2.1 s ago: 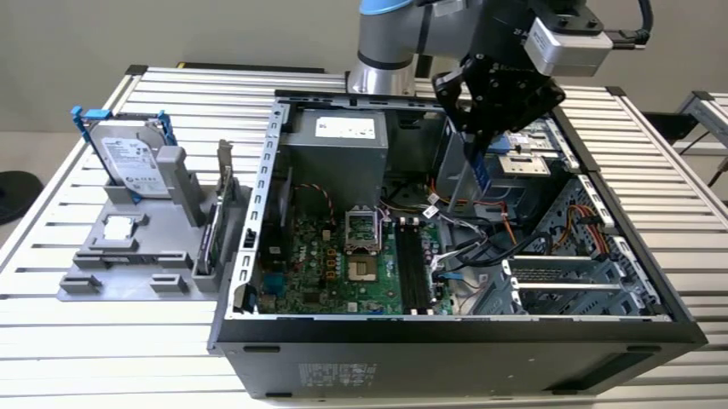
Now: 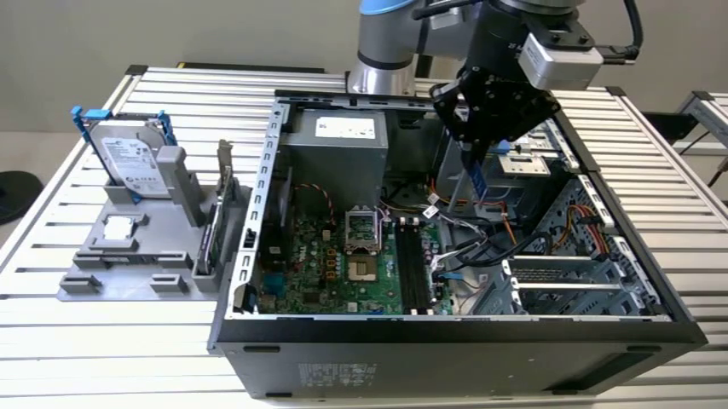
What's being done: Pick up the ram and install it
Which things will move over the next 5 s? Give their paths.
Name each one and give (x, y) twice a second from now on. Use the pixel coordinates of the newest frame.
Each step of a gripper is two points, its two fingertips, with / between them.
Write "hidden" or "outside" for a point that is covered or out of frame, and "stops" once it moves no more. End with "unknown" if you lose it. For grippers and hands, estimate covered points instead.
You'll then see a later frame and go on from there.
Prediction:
blue RAM stick: (477, 180) (475, 182) (475, 184) (474, 186) (473, 187) (473, 189) (472, 191) (472, 192) (471, 194) (470, 197) (469, 201)
gripper: (470, 164)/(470, 164) (469, 166)/(469, 166) (469, 167)/(469, 167) (468, 169)/(468, 169) (468, 171)/(468, 171) (467, 173)/(467, 173) (467, 175)/(467, 175) (466, 177)/(466, 177) (466, 179)/(466, 179) (465, 183)/(465, 183) (465, 186)/(465, 186)

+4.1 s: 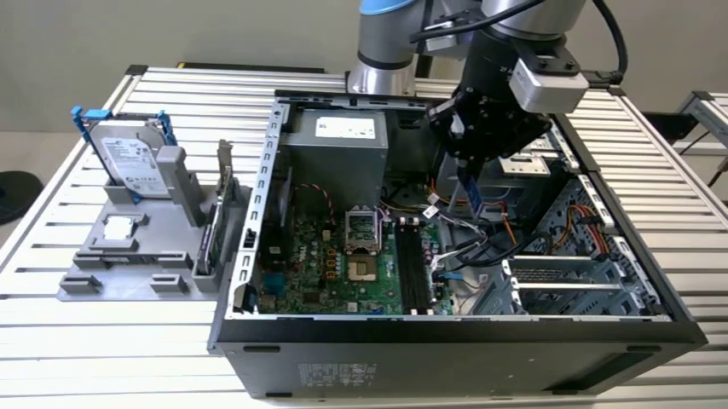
blue RAM stick: (471, 194) (470, 198) (469, 201) (468, 204) (467, 205) (467, 207) (466, 208) (466, 212) stops
gripper: (466, 180)/(466, 180) (465, 183)/(465, 183) (465, 186)/(465, 186) (464, 189)/(464, 189) (464, 192)/(464, 192) (463, 193)/(463, 193) (463, 194)/(463, 194) (462, 197)/(462, 197) stops

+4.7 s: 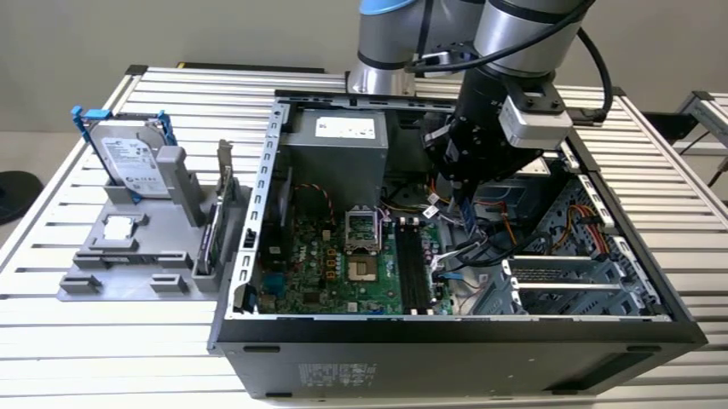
blue RAM stick: (465, 214) (465, 215) (465, 217) (464, 221) (463, 224) (462, 228) (461, 231) (459, 234) (456, 237) (453, 241) (450, 246)
gripper: (461, 199)/(461, 199) (461, 200)/(461, 200) (460, 203)/(460, 203) (460, 208)/(460, 208) (459, 212)/(459, 212) (459, 217)/(459, 217) (458, 221)/(458, 221) (456, 223)/(456, 223) (453, 225)/(453, 225) (449, 229)/(449, 229) (447, 234)/(447, 234)

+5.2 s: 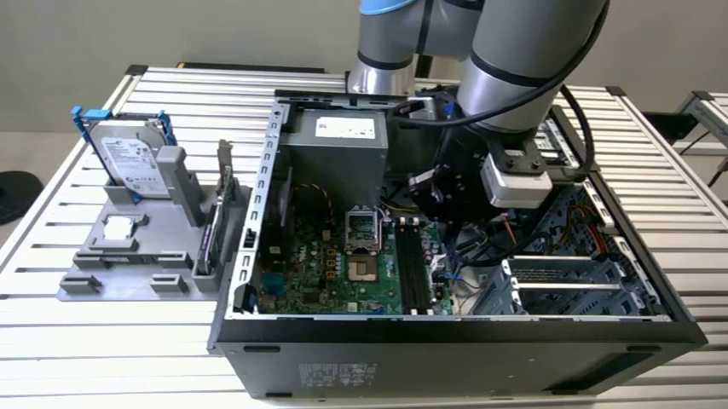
blue RAM stick: (449, 248) (446, 252) (442, 256) (439, 260) (436, 264) (434, 267) (432, 269) stops
gripper: (446, 237)/(446, 237) (443, 242)/(443, 242) (439, 246)/(439, 246) (436, 250)/(436, 250) (434, 254)/(434, 254) (431, 258)/(431, 258) (431, 259)/(431, 259) stops

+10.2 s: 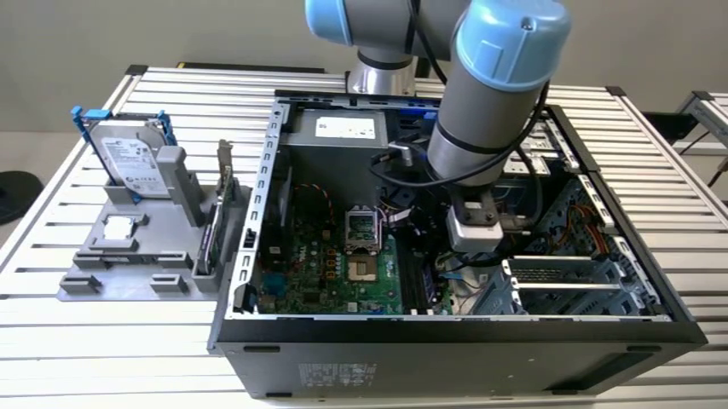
gripper: (424, 264)/(424, 264) (424, 264)/(424, 264) (424, 265)/(424, 265) (424, 265)/(424, 265) (395, 259)/(456, 261) (395, 259)/(457, 260) (396, 254)/(459, 256) (397, 250)/(461, 252) (427, 256)/(427, 256) stops

